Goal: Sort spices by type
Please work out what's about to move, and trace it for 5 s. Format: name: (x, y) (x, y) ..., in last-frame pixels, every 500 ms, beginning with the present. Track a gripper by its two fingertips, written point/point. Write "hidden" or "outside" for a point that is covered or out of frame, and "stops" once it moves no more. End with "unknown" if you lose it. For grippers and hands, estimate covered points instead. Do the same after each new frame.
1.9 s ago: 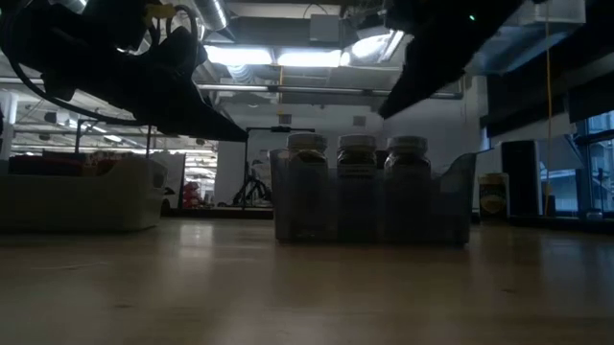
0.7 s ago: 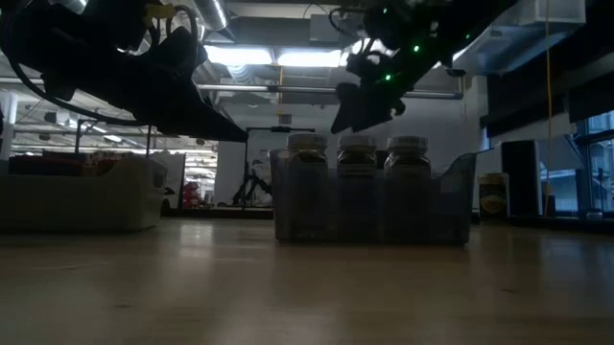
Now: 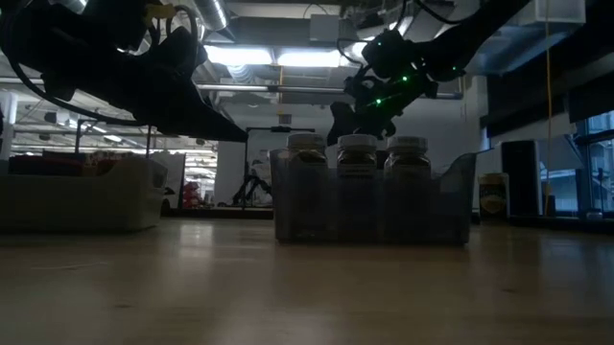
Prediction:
mustard jar with dark label: hidden hidden hidden hidden hidden hidden hidden (300, 149) (281, 126) (250, 114) (217, 107)
robot's left gripper: (248, 138)/(245, 138) (248, 138)/(245, 138) (248, 140)/(245, 140) (248, 139)/(245, 139) (248, 139)/(245, 139) (248, 140)/(245, 140) (248, 140)/(245, 140) (247, 141)/(245, 139) (247, 141)/(245, 139) (240, 128)/(234, 125) (202, 104)/(189, 90)
robot's right gripper: (327, 144)/(347, 146) (320, 137)/(343, 140) (310, 159)/(334, 157) (312, 171)/(336, 168) (313, 185)/(337, 180) (312, 192)/(336, 187) (313, 191)/(329, 186) (294, 147)/(308, 144) (269, 120)/(281, 120) (242, 65)/(255, 72) (214, 21)/(229, 45)

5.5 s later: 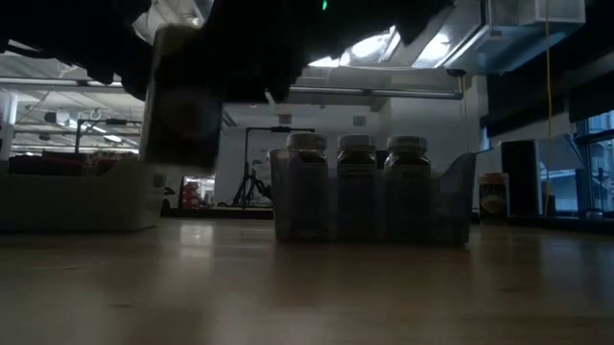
mustard jar with dark label: (184, 100) (183, 156) (178, 172) (177, 173) (177, 173) (177, 173) (177, 173) (177, 173) (175, 173) (86, 65) hidden
robot's left gripper: (198, 90)/(184, 76) (190, 94)/(173, 79) (184, 91)/(164, 74) (183, 93)/(164, 72) (190, 67)/(164, 38) (215, 78)/(179, 50) (215, 91)/(182, 61) (207, 128)/(171, 114) (205, 140)/(174, 133) (154, 54)/(95, 21) outside
robot's right gripper: (163, 76)/(189, 98) (159, 140)/(187, 149) (146, 142)/(182, 152) (214, 87)/(232, 107) (318, 40)/(318, 63) (344, 68)/(344, 74) (357, 46)/(354, 50) (347, 36)/(349, 47) (338, 26)/(344, 43) stops

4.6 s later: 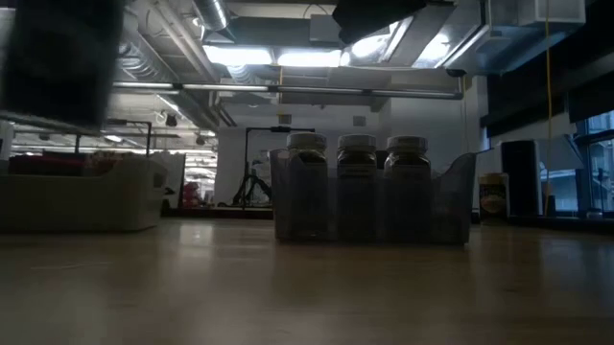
robot's left gripper: (128, 20)/outside outside outside outside outside outside outside (197, 33)/(151, 17) (220, 58)/(192, 50) (226, 59)/(200, 58) (257, 49)/(246, 57)
robot's right gripper: (337, 26)/(344, 42) (336, 26)/(344, 41) (332, 28)/(344, 39) (329, 24)/(342, 37) (329, 23)/(341, 37) (329, 23)/(341, 37) outside/(339, 42) (364, 104)/(376, 102) (425, 127)/(440, 106) (448, 140)/(463, 117) (464, 151)/(483, 129)

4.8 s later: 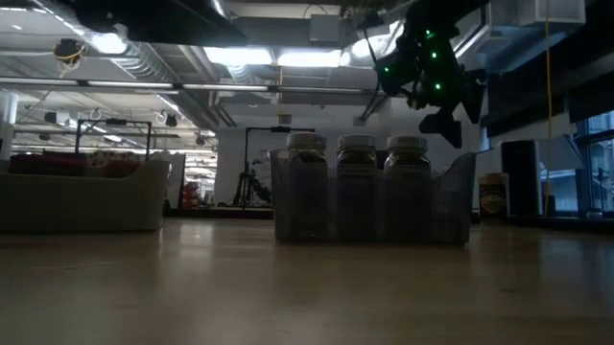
mustard jar with dark label: (493, 198) (493, 198) (493, 198) (493, 198) (493, 198) (487, 198) (460, 186) (428, 172) hidden hidden hidden
robot's left gripper: (247, 41)/(230, 44) (262, 72)/(260, 82) (267, 85)/(265, 92) stops
robot's right gripper: (460, 146)/(476, 122) (465, 161)/(489, 143) (462, 170)/(488, 156) (472, 186)/(499, 171) (468, 187)/(494, 173) (461, 187)/(487, 175) (442, 183)/(466, 173) (410, 166)/(433, 163) (422, 164)/(442, 159) (422, 183)/(442, 180) (423, 195)/(443, 191)

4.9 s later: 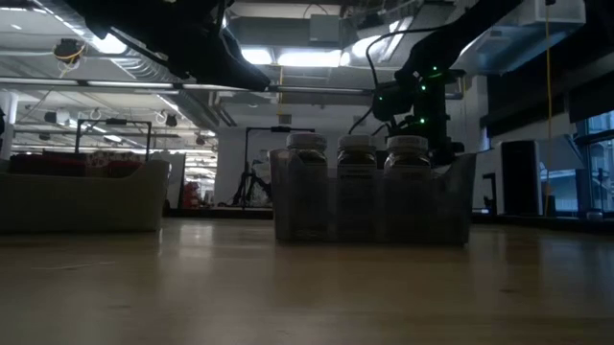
mustard jar with dark label: hidden hidden hidden (361, 128) (300, 59) (244, 20) (209, 38) (210, 87) (241, 158) (236, 166) (235, 168)
robot's left gripper: (270, 82)/(266, 88) (270, 82)/(266, 88) (261, 96)/(254, 99) (222, 95)/(211, 91) (191, 94)/(172, 82) (169, 93)/(140, 75) (173, 90)/(147, 73) (176, 88)/(152, 71) (177, 88)/(152, 72) (180, 63)/(148, 31) (216, 32)/outside
robot's right gripper: (423, 195)/(442, 191) (426, 195)/(440, 191) (415, 179)/(428, 176) (357, 122)/(371, 126) (299, 58)/(311, 76) (243, 4)/(256, 40) (216, 19)/(227, 65) (222, 88)/(242, 119) (240, 138)/(259, 158) (305, 92)/(305, 121) (380, 122)/(377, 108)

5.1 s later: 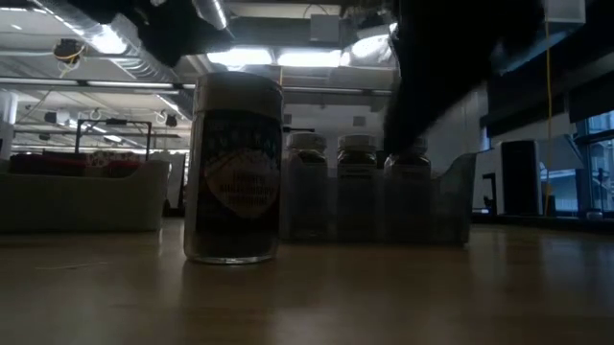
mustard jar with dark label: (235, 168) (238, 168) (239, 168) (240, 167) (189, 104) (137, 43) hidden hidden hidden hidden hidden
robot's left gripper: (229, 42)/outside (265, 93)/(244, 64) (266, 107)/(241, 82) (277, 131)/(253, 115) (264, 98)/(237, 75) outside outside outside outside outside outside
robot's right gripper: (385, 151)/(388, 129) (378, 203)/(390, 172) (378, 203)/(389, 172) (370, 199)/(383, 168) (361, 192)/(378, 162) (358, 191)/(375, 162) (356, 191)/(373, 162) (348, 190)/(367, 161) (338, 189)/(359, 162) (336, 188)/(358, 161) (333, 187)/(355, 161)

